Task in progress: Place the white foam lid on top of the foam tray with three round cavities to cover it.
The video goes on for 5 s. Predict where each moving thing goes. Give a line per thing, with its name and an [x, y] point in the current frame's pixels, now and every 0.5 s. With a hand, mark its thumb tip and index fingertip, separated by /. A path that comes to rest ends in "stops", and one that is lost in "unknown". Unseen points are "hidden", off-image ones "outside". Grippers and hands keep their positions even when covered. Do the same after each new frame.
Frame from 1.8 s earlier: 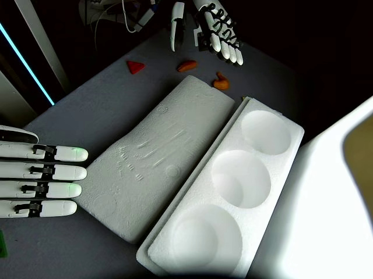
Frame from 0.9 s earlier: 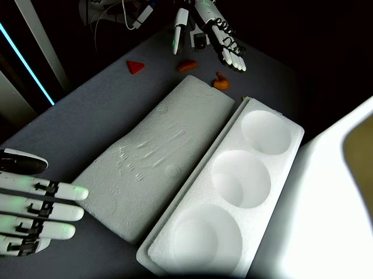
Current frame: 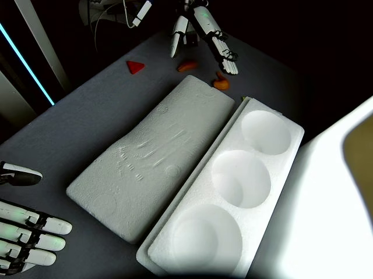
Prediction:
white foam lid: [153, 158] [153, 158] [153, 158] [153, 158] [154, 156] [154, 155] [148, 149] [143, 140] [155, 143] [177, 155] [199, 166]
left robot hand: [41, 177]/[71, 228] [52, 180]/[83, 232] [61, 182]/[93, 234] [69, 184]/[104, 232] [72, 183]/[108, 230] [74, 181]/[109, 227] [66, 171]/[100, 221] [48, 158]/[82, 211] [54, 162]/[90, 221] [77, 177]/[115, 243] [99, 192]/[139, 264]
right robot hand: [172, 57]/[229, 72] [171, 62]/[226, 79] [172, 69]/[224, 84] [171, 74]/[222, 90] [173, 74]/[222, 90] [176, 74]/[223, 90] [173, 67]/[222, 83] [171, 49]/[226, 60] [181, 45]/[242, 51] [197, 52]/[263, 56] [213, 61]/[283, 62]

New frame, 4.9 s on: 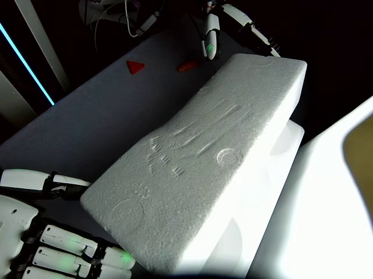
white foam lid: [195, 164] [212, 174] [222, 178] [227, 180] [227, 181] [227, 179] [229, 177] [230, 178] [226, 180] stops
left robot hand: [96, 188]/[135, 262] [113, 207]/[155, 274] [126, 218]/[169, 278] [137, 226]/[180, 278] [139, 230]/[181, 278] [135, 230]/[178, 278] [132, 230]/[173, 278] [128, 237]/[163, 278] [124, 240]/[154, 278] [118, 241]/[143, 278] [115, 237]/[135, 278]
right robot hand: [210, 59]/[280, 59] [225, 71]/[294, 73] [232, 78]/[301, 81] [235, 82]/[303, 86] [232, 86]/[296, 85] [229, 90]/[287, 81] [234, 88]/[290, 79] [234, 87]/[290, 78] [234, 94]/[290, 81] [233, 96]/[287, 81] [232, 87]/[291, 80]

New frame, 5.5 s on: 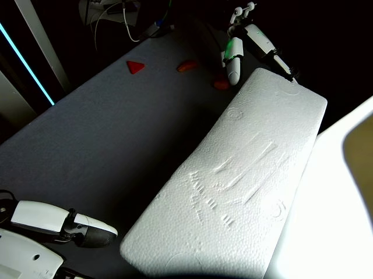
left robot hand: [117, 234]/[140, 278] [115, 235]/[138, 278] [112, 233]/[132, 278] [112, 232]/[133, 278] [112, 232]/[136, 278] [107, 231]/[131, 278] [102, 234]/[127, 278] [93, 213]/[129, 253] [79, 174]/[133, 210] [76, 108]/[135, 109] [82, 105]/[137, 99]
right robot hand: [234, 84]/[295, 81] [230, 89]/[288, 80] [231, 85]/[291, 80] [229, 84]/[289, 79] [227, 85]/[285, 77] [227, 82]/[288, 80] [226, 80]/[292, 82] [222, 68]/[288, 74] [215, 49]/[280, 61] [181, 28]/[248, 24] [160, 40]/[208, 49]

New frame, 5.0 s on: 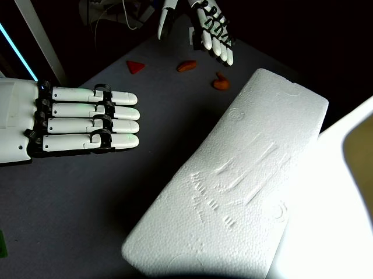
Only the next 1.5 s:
left robot hand: [82, 105]/[137, 99] [85, 108]/[137, 107] stops
right robot hand: [160, 40]/[208, 49] [149, 49]/[190, 70] [148, 49]/[190, 72] [146, 50]/[189, 75]

